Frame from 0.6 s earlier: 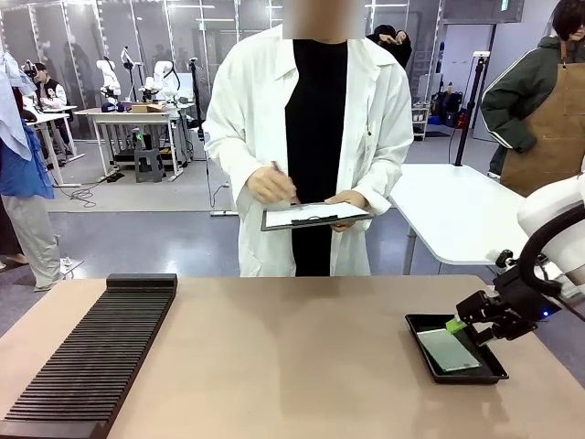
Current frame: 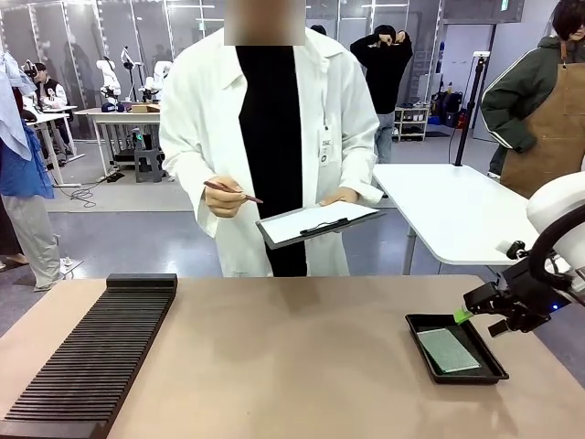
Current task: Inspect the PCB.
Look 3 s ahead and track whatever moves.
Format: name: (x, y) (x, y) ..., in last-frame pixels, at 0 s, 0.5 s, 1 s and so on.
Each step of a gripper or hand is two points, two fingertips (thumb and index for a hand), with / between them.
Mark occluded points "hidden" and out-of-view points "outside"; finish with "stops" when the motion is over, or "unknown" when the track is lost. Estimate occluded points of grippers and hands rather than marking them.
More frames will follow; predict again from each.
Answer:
clipboard with white paper: (318, 223) (318, 223) (317, 222) (311, 217) (301, 208) stops
dark red pen: (233, 192) (233, 192) (234, 192) (250, 189) (278, 190) (293, 195) (289, 201)
hand on the left: (241, 190)/(245, 198) (242, 190)/(246, 198) (242, 189)/(247, 198) (262, 190)/(262, 198) (290, 192)/(286, 197) (303, 198)/(294, 202) (293, 195)/(279, 203)
robot's right gripper: (489, 331)/(458, 318) (488, 328)/(456, 315) (488, 328)/(457, 315) (498, 301)/(476, 275) (551, 306)/(548, 258) (573, 328)/(577, 274) (573, 325)/(576, 272)

